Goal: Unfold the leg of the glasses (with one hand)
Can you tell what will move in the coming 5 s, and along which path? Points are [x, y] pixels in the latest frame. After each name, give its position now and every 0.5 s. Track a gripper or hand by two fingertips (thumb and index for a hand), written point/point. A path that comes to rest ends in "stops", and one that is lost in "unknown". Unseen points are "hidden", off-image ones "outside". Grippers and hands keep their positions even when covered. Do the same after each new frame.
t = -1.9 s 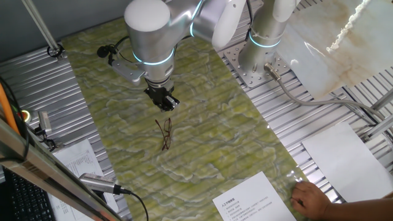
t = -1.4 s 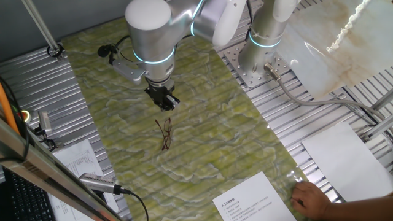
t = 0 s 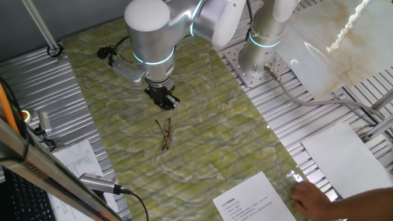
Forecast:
human hand: [291, 201]/[293, 192] [291, 201]/[293, 192] [300, 207]/[296, 199] outside outside outside outside outside outside outside outside

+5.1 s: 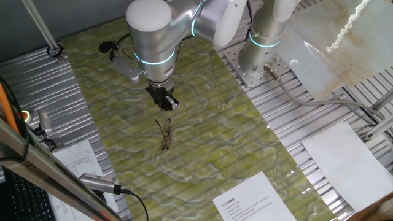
human hand: outside outside outside outside [302, 213]/[299, 203] [292, 197]/[293, 188] [285, 190]/[288, 183] stops

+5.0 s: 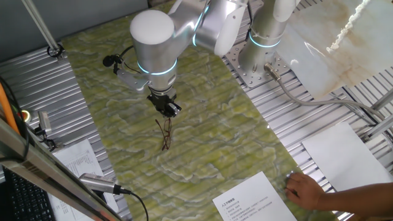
gripper: [166, 117]/[166, 117] [166, 117]/[166, 117] [165, 121]/[165, 121] [165, 125]/[165, 125] [165, 124]/[165, 124] [165, 129]/[165, 129] [167, 132]/[163, 131] [168, 132]/[164, 131] stops

